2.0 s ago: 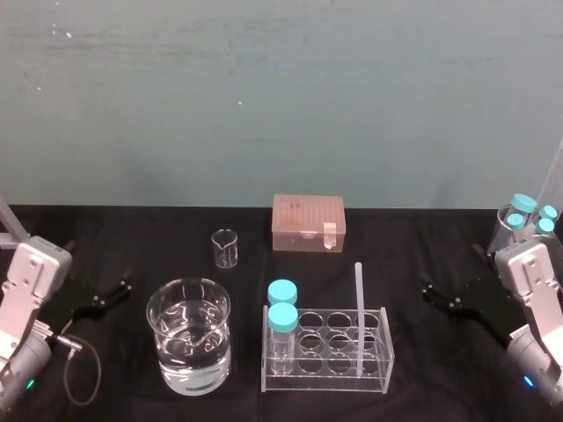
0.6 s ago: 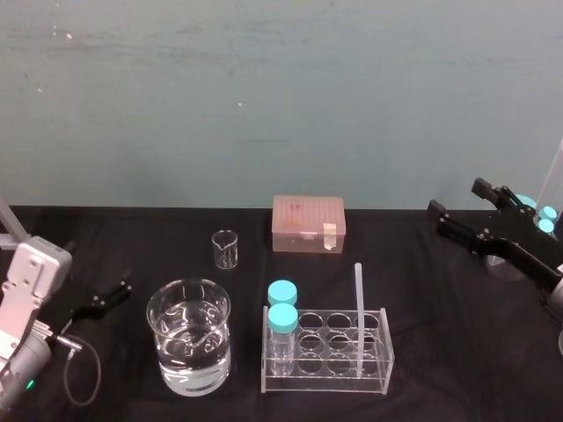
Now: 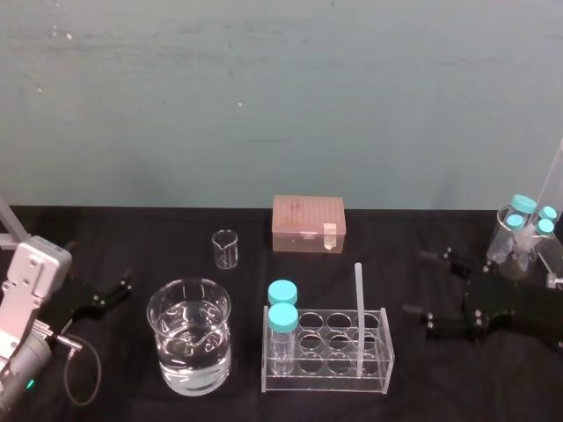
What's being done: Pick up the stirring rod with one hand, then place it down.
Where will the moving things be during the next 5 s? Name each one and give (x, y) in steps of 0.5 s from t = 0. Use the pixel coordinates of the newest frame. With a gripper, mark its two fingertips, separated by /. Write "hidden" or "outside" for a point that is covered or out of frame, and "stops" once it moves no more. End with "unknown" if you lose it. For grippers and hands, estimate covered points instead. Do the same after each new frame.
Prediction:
translucent white stirring rod: (360, 320) (360, 320) (360, 320) (360, 320) (360, 320) (360, 320) (360, 320) (360, 320) (361, 319) (366, 303) (382, 258)
robot's right gripper: (400, 307)/(416, 259) (370, 342)/(383, 295) (344, 325)/(358, 278) (337, 317)/(352, 271) (335, 318)/(351, 274) (334, 319)/(350, 274) (335, 315)/(348, 277) (339, 304)/(345, 287) (345, 298)/(347, 294) (352, 282)/(354, 278) (368, 230)/(371, 226)

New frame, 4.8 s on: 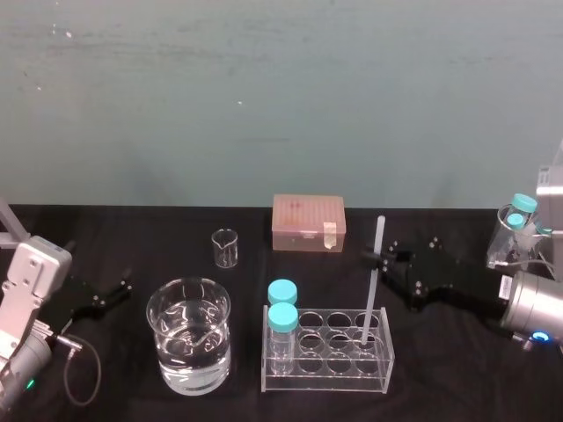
translucent white stirring rod: (373, 280) (396, 225) (408, 200) (413, 194) stops
robot's right gripper: (361, 254)/(363, 250) (387, 192)/(390, 189) (406, 162)/(410, 161) (409, 163)/(413, 162) stops

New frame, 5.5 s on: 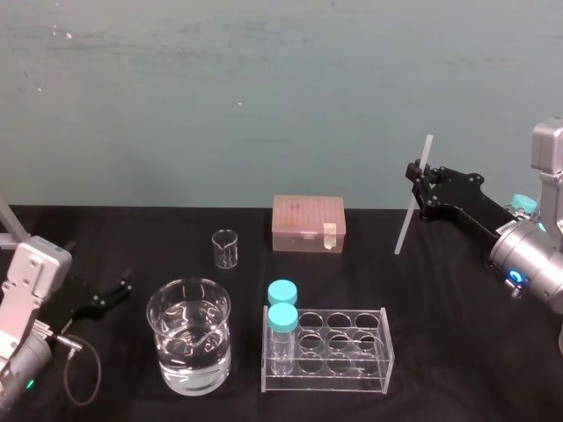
translucent white stirring rod: (415, 194) (417, 184) (419, 184) (411, 219) (396, 254) (384, 284) (380, 298) (376, 306) (373, 309) stops
robot's right gripper: (409, 165)/(414, 163) (409, 164)/(413, 163) (420, 130)/(423, 128) (400, 205)/(402, 201) (384, 242)/(386, 238) (371, 257)/(372, 254) (365, 274)/(367, 270) (363, 281)/(364, 278) (361, 284)/(362, 280) stops

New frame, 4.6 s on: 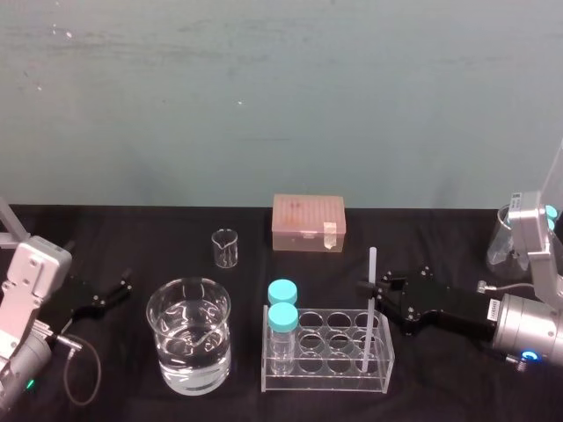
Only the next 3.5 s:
robot's right gripper: (357, 284)/(359, 280) (357, 284)/(359, 280) (349, 291)/(359, 271) (345, 301)/(364, 263) (351, 280)/(369, 239) (371, 182)/(401, 149) (419, 167)/(471, 155) (429, 185)/(482, 179)

